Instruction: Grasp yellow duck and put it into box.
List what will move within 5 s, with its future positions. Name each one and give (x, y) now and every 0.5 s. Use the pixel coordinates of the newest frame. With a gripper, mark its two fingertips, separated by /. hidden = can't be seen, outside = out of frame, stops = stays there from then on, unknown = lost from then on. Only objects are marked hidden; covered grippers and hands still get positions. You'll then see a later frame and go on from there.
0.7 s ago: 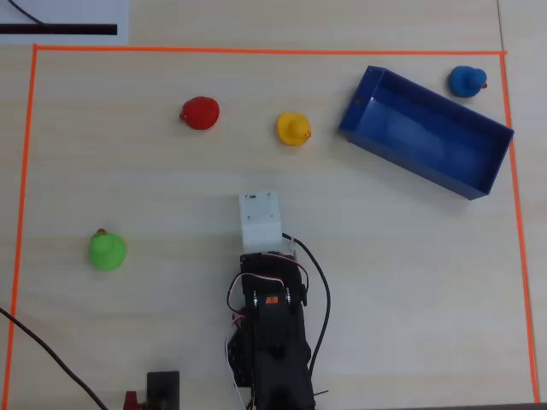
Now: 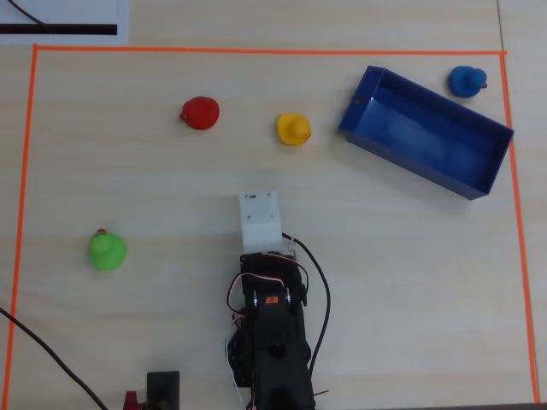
yellow rubber duck: (293, 128) (293, 128) (293, 128) (293, 128) (293, 128) (293, 128) (293, 128) (293, 128) (293, 128) (306, 131) (307, 111)
gripper: (266, 256)/(264, 256) (266, 256)/(264, 256) (266, 256)/(264, 256) (266, 256)/(265, 256) (268, 231)/(268, 231) (289, 146)/(269, 142) (307, 126)/(272, 117) (324, 128)/(288, 115) (327, 126)/(292, 113) (327, 126)/(320, 124) (332, 112)/(327, 110)

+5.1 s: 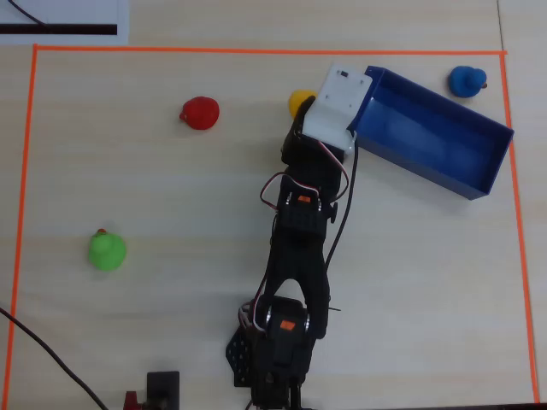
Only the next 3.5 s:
yellow rubber duck: (306, 106) (384, 67) (408, 121) (416, 125) (395, 111) (389, 108) stops
gripper: (326, 101)/(322, 99) (404, 71)/(401, 67) (444, 118)/(442, 114) (433, 137)/(431, 133) (449, 132)/(439, 100) (334, 120)/(332, 119) (265, 247)/(265, 247) (264, 255)/(264, 255)

